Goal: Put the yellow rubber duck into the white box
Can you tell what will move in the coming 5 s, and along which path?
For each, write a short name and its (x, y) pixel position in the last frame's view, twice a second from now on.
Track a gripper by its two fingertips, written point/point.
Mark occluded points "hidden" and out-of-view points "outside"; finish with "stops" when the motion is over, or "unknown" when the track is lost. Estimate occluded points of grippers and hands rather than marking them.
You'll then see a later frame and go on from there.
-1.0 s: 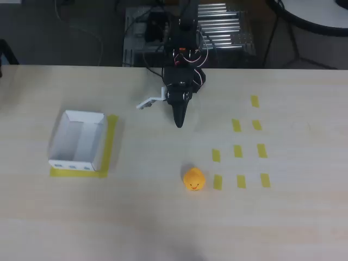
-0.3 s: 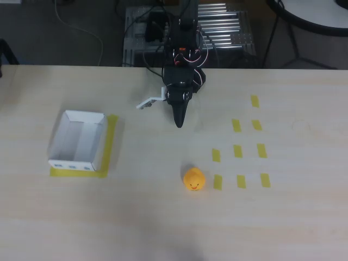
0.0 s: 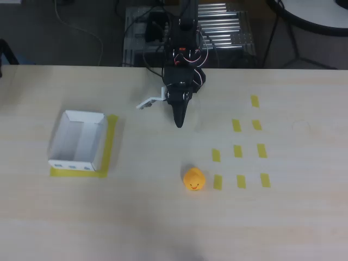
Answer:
yellow rubber duck: (194, 179) (194, 179) (194, 179) (194, 179) (194, 179) (194, 179) (194, 179) (192, 172) (108, 122) (61, 117) (70, 129)
gripper: (180, 128)/(180, 128) (180, 128)/(180, 128) (180, 128)/(180, 128) (172, 106)/(172, 106) (173, 125)/(180, 141) (178, 147)/(195, 177) (184, 162)/(200, 190) (189, 170)/(192, 176) (116, 130)/(114, 132) (55, 110)/(50, 111) (67, 128)/(64, 130)

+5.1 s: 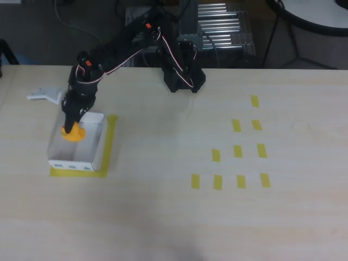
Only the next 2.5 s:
yellow rubber duck: (73, 132) (81, 137) (80, 142) stops
gripper: (72, 129)/(68, 132) (80, 131)/(74, 138) (81, 129)/(74, 136) (151, 109)/(151, 109) (182, 124)/(182, 124) (182, 127)/(182, 127)

